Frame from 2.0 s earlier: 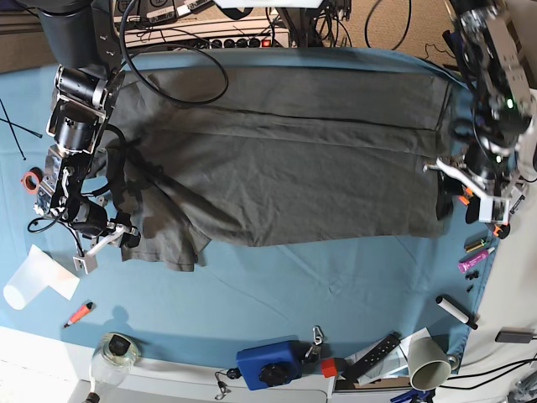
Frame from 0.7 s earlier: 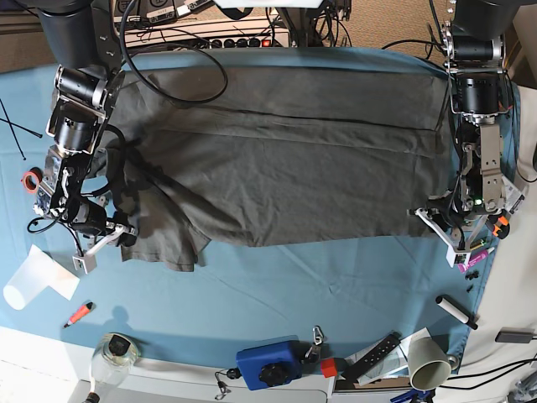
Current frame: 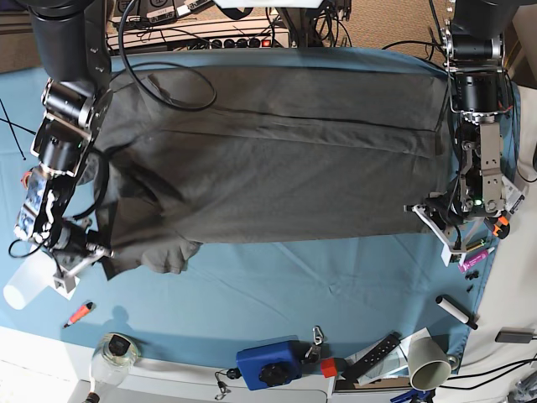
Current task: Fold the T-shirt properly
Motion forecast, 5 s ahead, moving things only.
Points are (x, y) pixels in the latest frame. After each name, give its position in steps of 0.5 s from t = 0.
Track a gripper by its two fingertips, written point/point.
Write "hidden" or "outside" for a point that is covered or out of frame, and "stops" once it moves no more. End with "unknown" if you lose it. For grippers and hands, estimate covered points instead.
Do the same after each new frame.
dark grey T-shirt: (263, 161) (263, 162) (263, 163) (258, 158) (254, 152) (252, 142) (250, 133) (250, 127) (250, 121) stops
robot's left gripper: (430, 226)/(429, 226) (432, 235)/(431, 235) (433, 237)/(432, 237) (436, 221)/(435, 221) (430, 209)/(429, 209) (426, 187)/(425, 187) (449, 191)/(448, 191) (447, 180)/(446, 180) (443, 151)/(442, 151) (442, 140)/(441, 140) (452, 142)/(435, 138)
robot's right gripper: (109, 247)/(108, 246) (106, 261)/(105, 260) (102, 266)/(101, 266) (111, 240)/(110, 240) (113, 218)/(112, 218) (105, 187)/(104, 187) (86, 168)/(85, 168) (83, 152)/(82, 152) (70, 122)/(69, 122) (72, 109)/(71, 109) (79, 104)/(66, 104)

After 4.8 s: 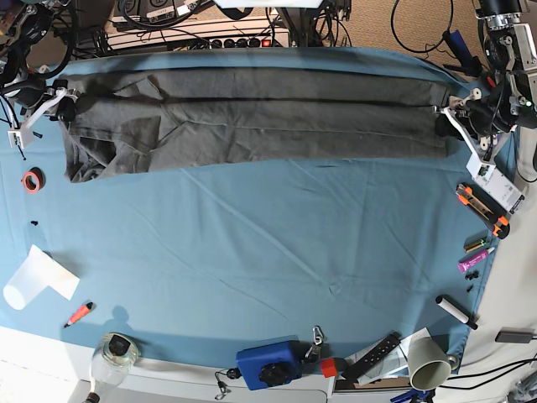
dark grey T-shirt: (250, 118) (250, 118) (250, 118) (249, 118) (247, 118) (245, 118) (237, 119) (212, 120) (192, 120) (183, 120) (182, 120)
robot's left gripper: (451, 138)/(436, 135) (463, 152)/(436, 144) (449, 132)/(423, 134) (443, 131)/(422, 135) (403, 119)/(394, 120) (403, 130)/(399, 130) (382, 147)/(378, 145) (286, 120)/(283, 117) (229, 122)/(227, 118) (189, 118)/(187, 113) (181, 122)/(178, 116)

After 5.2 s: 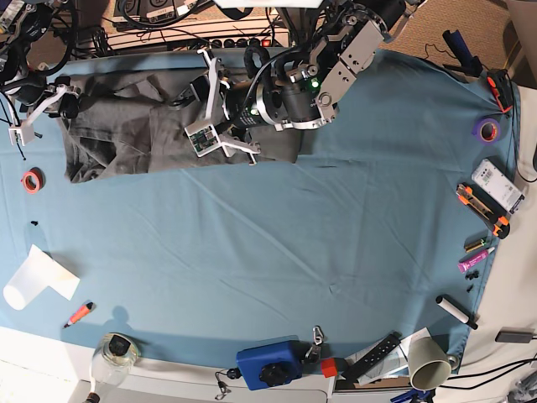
dark grey T-shirt: (182, 120) (182, 120) (182, 120) (182, 120) (182, 120) (182, 120) (182, 120) (160, 127) (142, 133) (154, 131) (168, 128)
robot's left gripper: (183, 134)/(170, 107) (205, 112)/(205, 112) (260, 115)/(259, 114) (263, 90)/(262, 89) (259, 62)/(259, 62) stops
robot's right gripper: (79, 105)/(66, 105) (78, 109)/(66, 109) (82, 118)/(70, 118) (78, 114)/(56, 114) (79, 145)/(61, 141) (82, 135)/(69, 130) (94, 133)/(89, 131) (79, 146)/(78, 145) (58, 172)/(57, 171) (78, 168)/(76, 168) (128, 151)/(126, 152)

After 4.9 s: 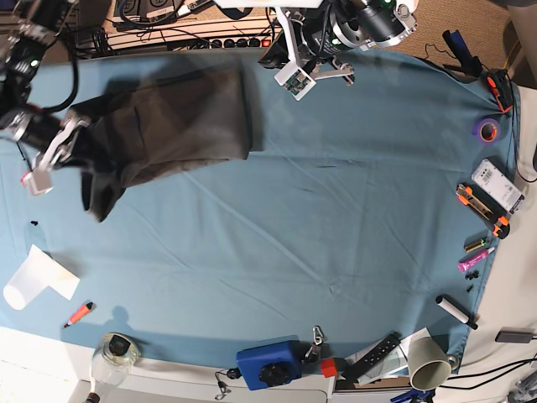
dark grey T-shirt: (163, 129) (182, 127) (188, 127) (188, 126) (186, 126) (185, 126) (189, 123) (192, 121) stops
robot's right gripper: (115, 160)/(113, 161) (167, 129)/(166, 131) (207, 121)/(205, 123) (237, 106)/(229, 115) (225, 161)/(217, 168) (146, 139)/(137, 143) (195, 117)/(186, 122) (229, 92)/(221, 99) (220, 110)/(212, 120) (165, 93)/(155, 99) (194, 65)/(185, 71)

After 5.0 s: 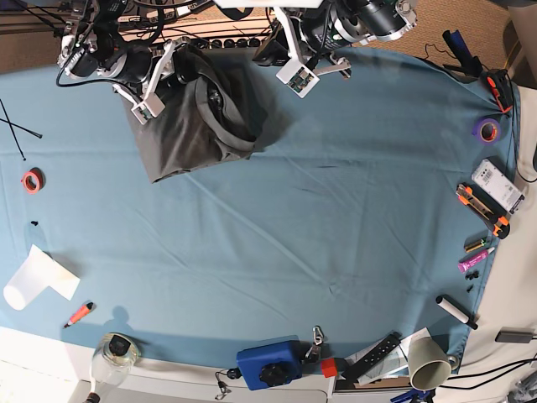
robot's left gripper: (252, 59)/(252, 59) (252, 59)/(252, 59) (252, 60)/(251, 60) (254, 63)/(254, 62) (319, 117)/(319, 117) (412, 99)/(411, 99) (427, 25)/(426, 25) outside outside outside (379, 17)/(378, 17)
robot's right gripper: (194, 65)/(185, 71) (163, 119)/(153, 125) (175, 140)/(167, 142) (174, 143)/(167, 146) (120, 138)/(111, 142) (127, 104)/(118, 108) (136, 27)/(127, 30) outside outside outside (186, 12)/(185, 12)

